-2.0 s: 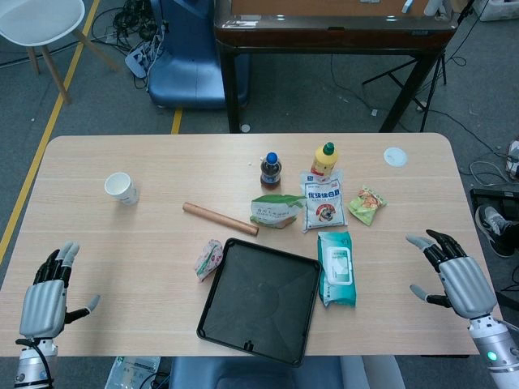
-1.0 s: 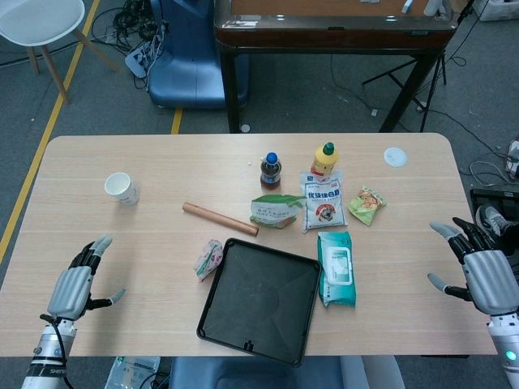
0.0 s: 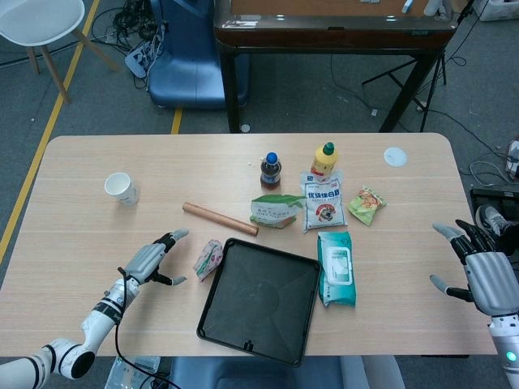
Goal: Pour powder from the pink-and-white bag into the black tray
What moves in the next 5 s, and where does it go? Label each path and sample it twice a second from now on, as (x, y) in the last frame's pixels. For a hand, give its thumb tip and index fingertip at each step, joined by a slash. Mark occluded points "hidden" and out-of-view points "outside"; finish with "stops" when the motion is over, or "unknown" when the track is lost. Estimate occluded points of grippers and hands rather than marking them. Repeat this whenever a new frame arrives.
pink-and-white bag: (208, 259) (208, 259) (208, 259) (208, 259) (208, 259) (207, 257) (200, 255) (191, 253) (193, 261) (200, 271) (193, 268)
left robot hand: (186, 278)/(188, 231) (200, 276)/(204, 230) (211, 277)/(212, 231) (216, 275)/(217, 232) (220, 271)/(222, 234) (217, 268)/(220, 239) (207, 264)/(213, 241) (197, 260)/(206, 239) (198, 267)/(211, 244) (203, 276)/(221, 253) (201, 276)/(221, 252)

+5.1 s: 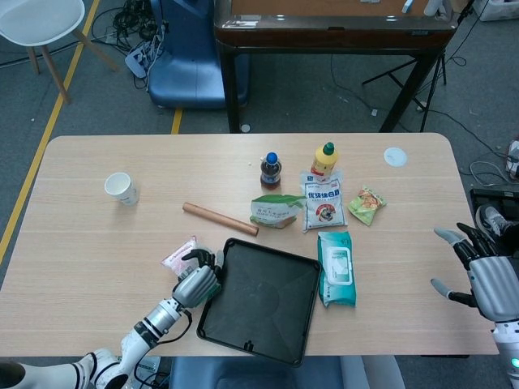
pink-and-white bag: (191, 267) (191, 271) (194, 275) (205, 277) (205, 267) (197, 250) (195, 252) (201, 256) (205, 258) (210, 261) (209, 266)
left robot hand: (200, 276)/(221, 252) (200, 279)/(224, 255) (204, 283)/(226, 259) (211, 283)/(234, 253) (209, 274)/(228, 237) (199, 261)/(215, 219) (195, 263)/(210, 221) (199, 267)/(213, 221) (205, 271)/(217, 222) (213, 277)/(222, 228) (217, 286)/(226, 238)

